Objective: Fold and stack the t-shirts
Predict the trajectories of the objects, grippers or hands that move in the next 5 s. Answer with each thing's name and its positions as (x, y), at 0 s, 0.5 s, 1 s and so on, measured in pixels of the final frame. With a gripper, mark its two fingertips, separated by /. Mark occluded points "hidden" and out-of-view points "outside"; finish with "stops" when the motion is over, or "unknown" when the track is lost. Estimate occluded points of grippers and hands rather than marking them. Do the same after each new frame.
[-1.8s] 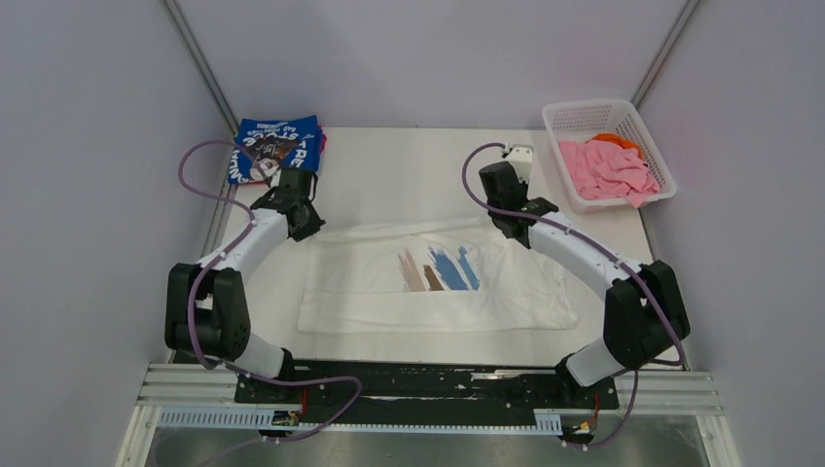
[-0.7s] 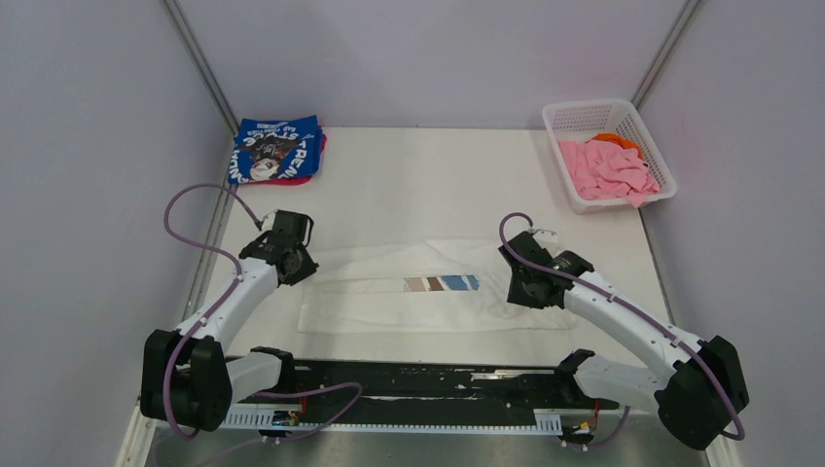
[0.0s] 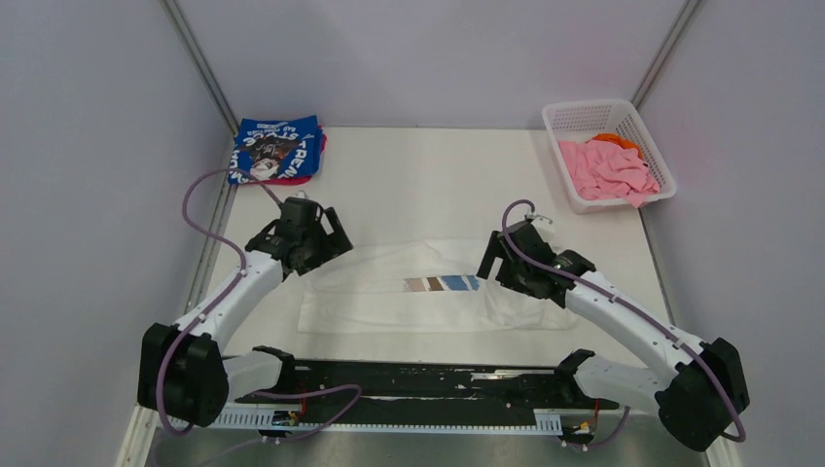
white t-shirt with striped print: (436, 285) (425, 284) (434, 258) (438, 240) (438, 239) (438, 239) (438, 239) (437, 240) (433, 245) (429, 248) (432, 232)
robot's left gripper: (320, 263)/(350, 246) (323, 283)/(354, 269) (356, 305)/(388, 297) (406, 325)/(437, 330) (388, 326)/(421, 334) (361, 322)/(391, 324) (368, 326)/(387, 327) (374, 326)/(378, 326) (368, 328)/(368, 328) (375, 329)/(375, 329) (389, 278)/(389, 278)
robot's right gripper: (482, 271)/(519, 284) (504, 281)/(532, 306) (494, 198)/(520, 219) (456, 154)/(484, 162) (463, 148)/(493, 150) (464, 173)/(500, 176) (441, 305)/(473, 301) (449, 348)/(469, 345) (452, 354)/(453, 353) (446, 362)/(447, 362) (446, 309)/(446, 309)

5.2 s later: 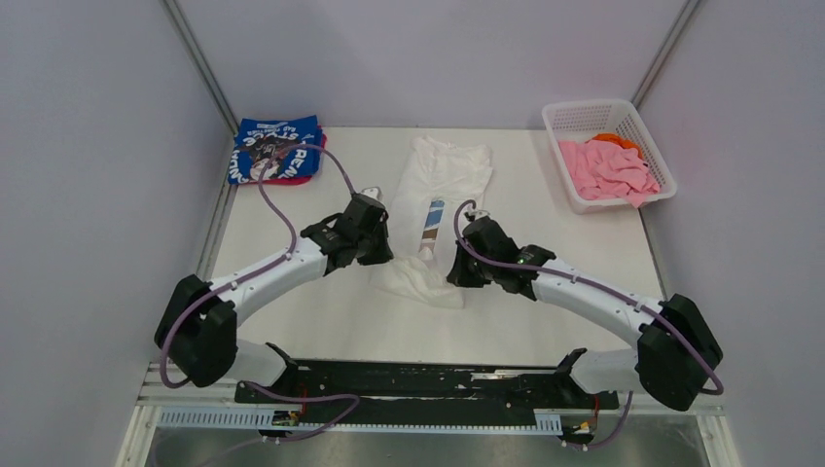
white t-shirt with striped print: (433, 222) (433, 212) (435, 206) (436, 205) (436, 205) (437, 205) (438, 207) (435, 224) (421, 254) (422, 239) (423, 233)
robot's left gripper: (391, 256)/(391, 256) (398, 213)/(398, 213) (402, 197)/(402, 197) (386, 189)/(416, 189) (363, 237)/(394, 233) (372, 254)/(385, 251) (389, 247)/(389, 247) (381, 270)/(381, 270) (369, 295)/(369, 295) (365, 237)/(365, 237) (376, 194)/(376, 194)
robot's right gripper: (450, 278)/(451, 278) (466, 232)/(467, 232) (471, 216)/(472, 216) (461, 199)/(491, 210) (460, 247)/(490, 257) (460, 265)/(479, 274) (458, 264)/(466, 269) (461, 286)/(462, 287) (457, 310)/(458, 310) (468, 243)/(469, 243) (475, 211)/(476, 211)

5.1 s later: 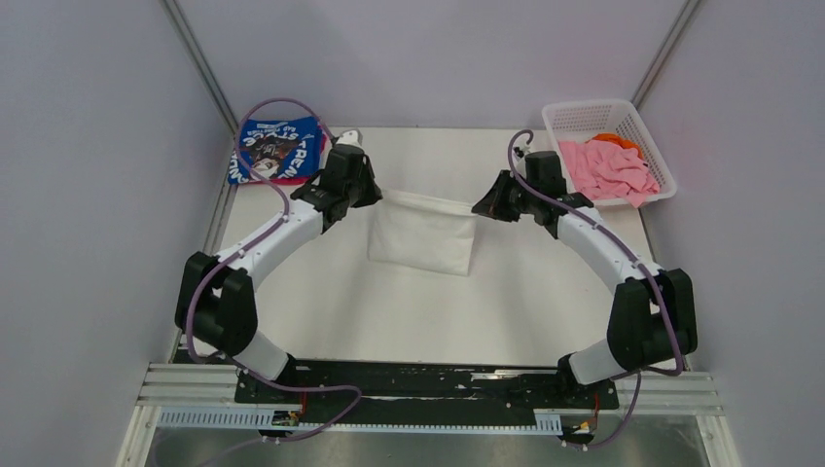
white t-shirt with striped print: (423, 232) (424, 227) (424, 225) (424, 224) (426, 229) (432, 243) (434, 242) (437, 241) (413, 220) (360, 179) (317, 145)
robot's left gripper: (377, 190)/(377, 190) (386, 185)/(386, 185) (368, 186)/(398, 180) (391, 180)/(417, 175) (395, 194)/(420, 188) (381, 206)/(407, 201) (368, 238)/(395, 230) (400, 240)/(401, 240) (378, 204)/(378, 204) (329, 150)/(329, 150) (299, 122)/(299, 122)
robot's right gripper: (476, 209)/(476, 209) (478, 202)/(478, 202) (470, 193)/(496, 208) (450, 184)/(472, 198) (448, 188)/(467, 206) (458, 198)/(481, 208) (496, 214)/(524, 224) (511, 223)/(541, 234) (512, 231)/(545, 240) (521, 228)/(555, 240) (523, 231)/(558, 244)

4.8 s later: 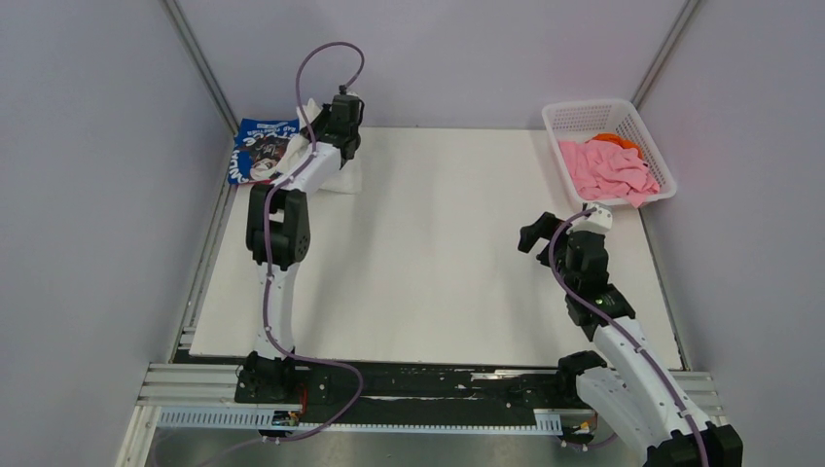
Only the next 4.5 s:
white t-shirt with striped print: (322, 154) (308, 133) (290, 122) (273, 125) (268, 132) (264, 142) (264, 144) (268, 146) stops
robot's left gripper: (305, 132)/(305, 132) (293, 109)/(293, 109) (277, 96)/(277, 96) (247, 104)/(247, 104) (237, 116)/(237, 116) (225, 116)/(257, 120) (259, 135)/(290, 131) (300, 160)/(326, 146) (320, 142)/(351, 130) (304, 211)/(336, 200)

